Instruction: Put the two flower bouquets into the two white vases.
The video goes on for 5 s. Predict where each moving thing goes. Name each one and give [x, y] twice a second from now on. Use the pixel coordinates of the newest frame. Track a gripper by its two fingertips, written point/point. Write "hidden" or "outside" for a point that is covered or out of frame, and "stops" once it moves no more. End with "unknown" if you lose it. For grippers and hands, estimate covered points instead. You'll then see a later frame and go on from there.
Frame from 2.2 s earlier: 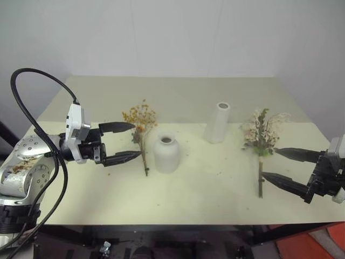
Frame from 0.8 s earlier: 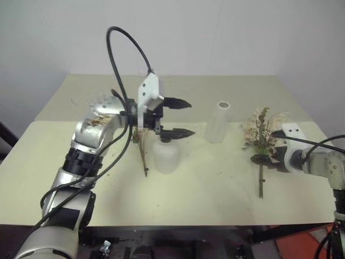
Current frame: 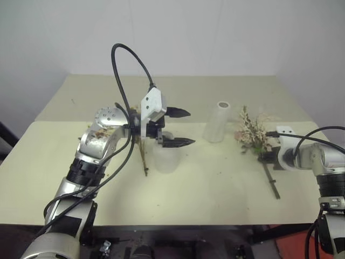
pink and cream flower bouquet: [259, 142] [303, 62] [299, 26] [278, 30] [261, 37] [250, 42] [241, 50] [235, 60] [232, 63] [227, 69] [224, 72]
left gripper: [191, 114]/[196, 141] [178, 105]/[184, 132] [170, 100]/[178, 126] [168, 102]/[177, 127] [166, 104]/[176, 128] [164, 105]/[174, 130] [162, 106]/[172, 131] [160, 106]/[171, 131] [154, 105]/[166, 127] [122, 102]/[140, 112] [97, 105]/[121, 108]
right gripper: [265, 157]/[259, 159] [298, 82]/[292, 85] [283, 43]/[279, 43] [259, 48]/[256, 47] [243, 58]/[239, 57] [234, 68]/[230, 67] [228, 79]/[224, 77] [227, 87]/[216, 87] [233, 91]/[212, 95] [243, 101]/[223, 111] [244, 107]/[224, 123]

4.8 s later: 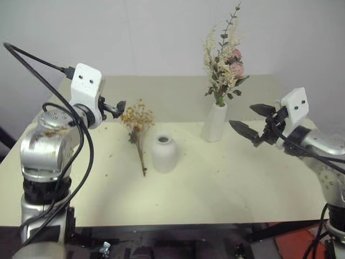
pink and cream flower bouquet: [224, 72] [225, 72] [227, 71] [227, 71] [227, 71] [231, 71] [229, 72] stops
yellow flower bouquet: [138, 132] [139, 131] [141, 131] [141, 131] [148, 133] [121, 62] [115, 22] [143, 46] [159, 60] [170, 81] [186, 107]
left gripper: [102, 100]/[125, 102] [106, 117]/[129, 119] [122, 136]/[142, 139] [133, 142]/[153, 145] [144, 142]/[148, 144] [129, 95]/[133, 97] [132, 39]/[136, 39] [156, 76]/[160, 77] [169, 93]/[171, 96] [172, 113]/[175, 115] [169, 115]/[170, 131]
right gripper: [250, 107]/[229, 121] [240, 108]/[221, 124] [234, 108]/[216, 125] [236, 107]/[217, 125] [238, 107]/[219, 124] [243, 106]/[223, 122] [230, 127]/[214, 149] [233, 129]/[215, 151] [234, 127]/[216, 147] [238, 126]/[218, 145] [235, 128]/[216, 147]

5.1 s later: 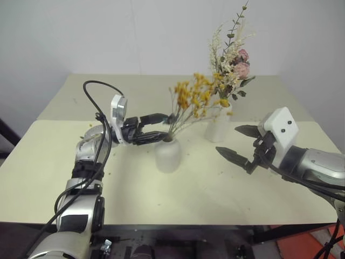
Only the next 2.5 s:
yellow flower bouquet: [189, 112] [182, 115] stops
left gripper: [169, 116]/[169, 134] [137, 123]/[140, 141] [114, 128]/[121, 148] [105, 132]/[113, 153] [104, 130]/[111, 151] [105, 127]/[111, 148]
right gripper: [234, 128]/[216, 147] [249, 128]/[230, 148] [276, 133]/[256, 154] [296, 143]/[278, 167] [296, 153]/[279, 177] [294, 154]/[275, 176]

